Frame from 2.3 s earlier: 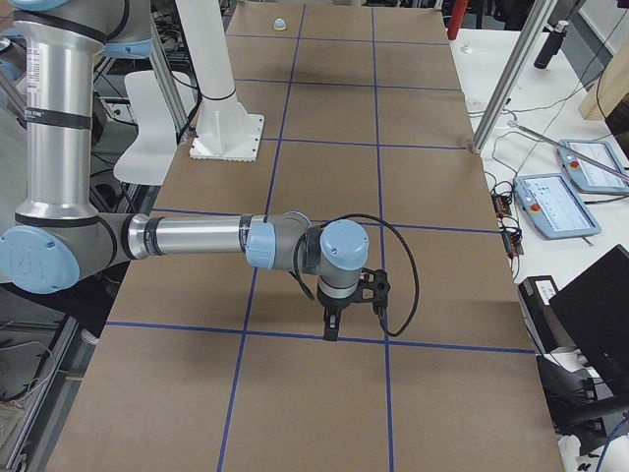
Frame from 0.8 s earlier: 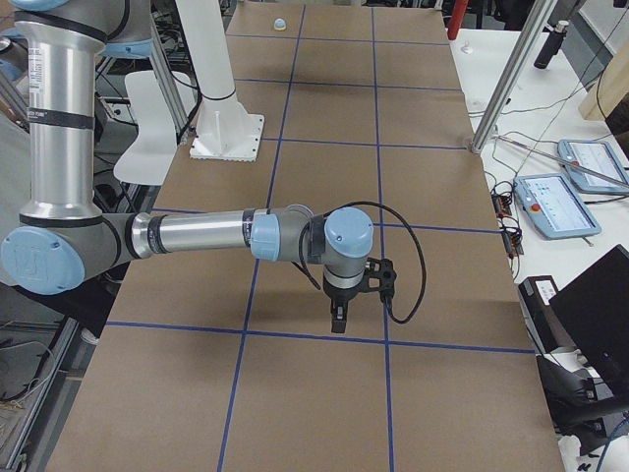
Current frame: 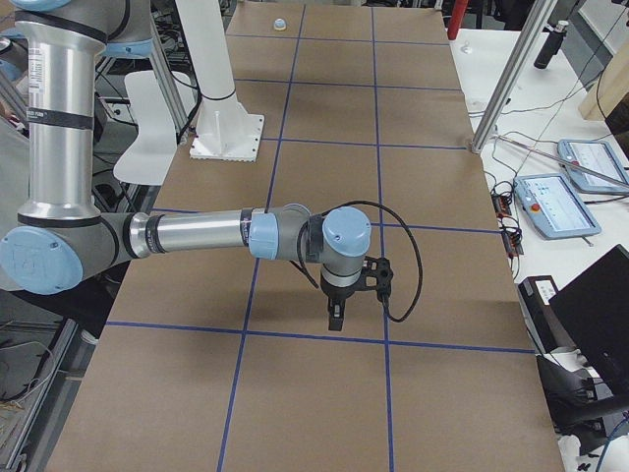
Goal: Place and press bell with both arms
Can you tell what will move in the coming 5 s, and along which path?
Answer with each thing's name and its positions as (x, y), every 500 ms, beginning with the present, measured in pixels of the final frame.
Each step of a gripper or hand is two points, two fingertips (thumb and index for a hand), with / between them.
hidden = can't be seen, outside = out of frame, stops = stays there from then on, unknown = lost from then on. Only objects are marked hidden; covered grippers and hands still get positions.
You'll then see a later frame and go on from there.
hand on the right: outside outside (613, 23)/(616, 30) (608, 24)/(610, 31) (602, 24)/(605, 32) (599, 25)/(602, 33) (596, 26)/(600, 35) (594, 27)/(597, 36) (591, 27)/(596, 36) stops
robot's left gripper: outside outside outside/(309, 7) (281, 3)/(297, 10) (277, 3)/(294, 7) (276, 9)/(292, 11) (272, 18)/(288, 18) (272, 24)/(287, 24) stops
robot's right gripper: (335, 289)/(334, 324) (323, 297)/(320, 331) (323, 296)/(320, 331) (325, 294)/(322, 329) (325, 293)/(322, 328) (326, 292)/(323, 326) (327, 289)/(326, 324) (328, 289)/(326, 324) (328, 289)/(326, 323) (328, 287)/(327, 321) (329, 283)/(328, 317)

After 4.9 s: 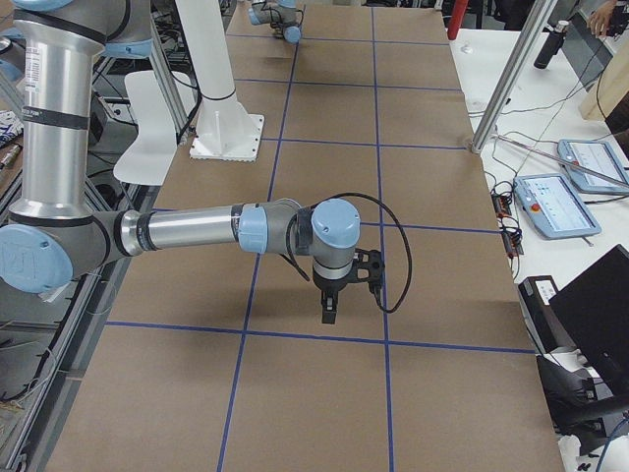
hand on the right: (588, 26)/(593, 34) (592, 22)/(597, 30) (596, 19)/(602, 26) (599, 16)/(605, 23) outside outside outside outside outside outside outside
robot's left gripper: (272, 25)/(286, 25) (272, 25)/(283, 25) (271, 22)/(281, 23) (269, 9)/(280, 11) (272, 2)/(282, 6) (296, 5)/(307, 9) (332, 11)/(343, 16) (369, 30)/(379, 37) (387, 56)/(396, 63) (386, 88)/(389, 95) (369, 112)/(367, 118)

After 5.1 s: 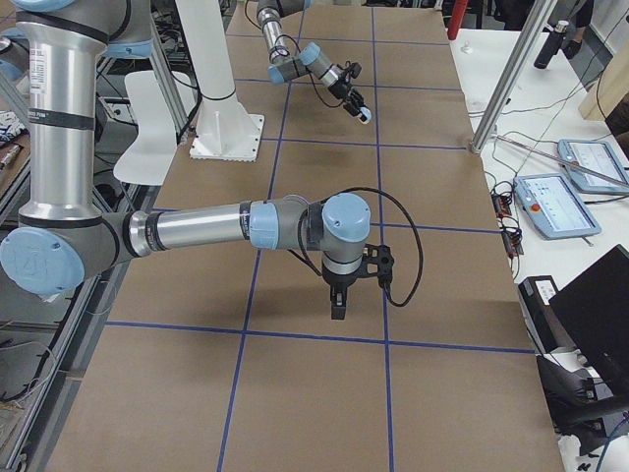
small blue and white bell: (365, 116) (355, 128) (355, 136) (355, 144) (356, 147) (356, 147) (356, 147) (354, 147) (352, 148) hidden hidden
robot's left gripper: (367, 114)/(364, 121) (359, 127)/(354, 134) (359, 137)/(354, 146) (360, 141)/(355, 151) (361, 144)/(356, 154) (361, 144)/(357, 154) (360, 144)/(356, 153) (359, 142)/(354, 153) (361, 135)/(354, 147) (389, 118)/(384, 129) (409, 76)/(404, 90)
robot's right gripper: (337, 279)/(337, 313) (339, 277)/(336, 311) (339, 277)/(336, 311) (339, 277)/(336, 311) (339, 277)/(336, 311) (339, 277)/(336, 310) (339, 277)/(336, 311) (338, 278)/(336, 311) (340, 275)/(338, 308) (349, 263)/(349, 296) (375, 227)/(376, 258)

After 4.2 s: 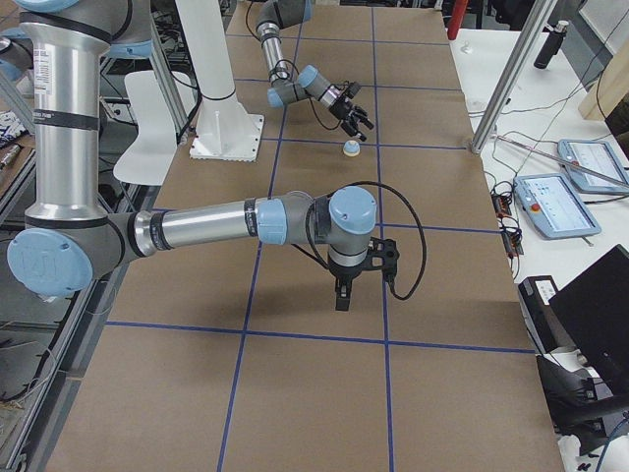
robot's left gripper: (372, 129)/(365, 140) (402, 101)/(397, 114) (411, 55)/(404, 67) (405, 21)/(401, 32) outside/(397, 7) outside/(385, 5) stops
robot's right gripper: (343, 271)/(342, 304) (361, 249)/(362, 281) (382, 209)/(384, 238) (380, 176)/(381, 198) (371, 161)/(370, 171) (360, 156)/(360, 156) (354, 143)/(354, 143) (354, 135)/(354, 135) (353, 138)/(353, 138) (353, 142)/(353, 142) (351, 145)/(351, 145)

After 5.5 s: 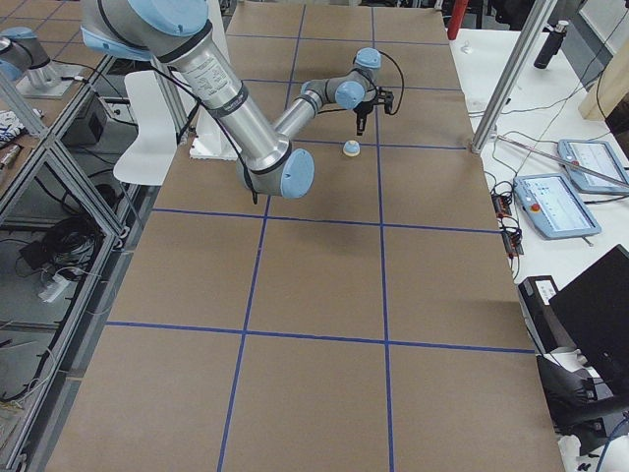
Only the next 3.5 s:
robot's left gripper: outside/(380, 5) outside/(381, 5) outside outside outside outside stops
robot's right gripper: (359, 135)/(359, 135) (365, 131)/(364, 138) (359, 154)/(361, 172) (360, 190)/(362, 210) (357, 251)/(361, 280) (344, 275)/(345, 308) (335, 285)/(335, 318) (335, 287)/(333, 320)

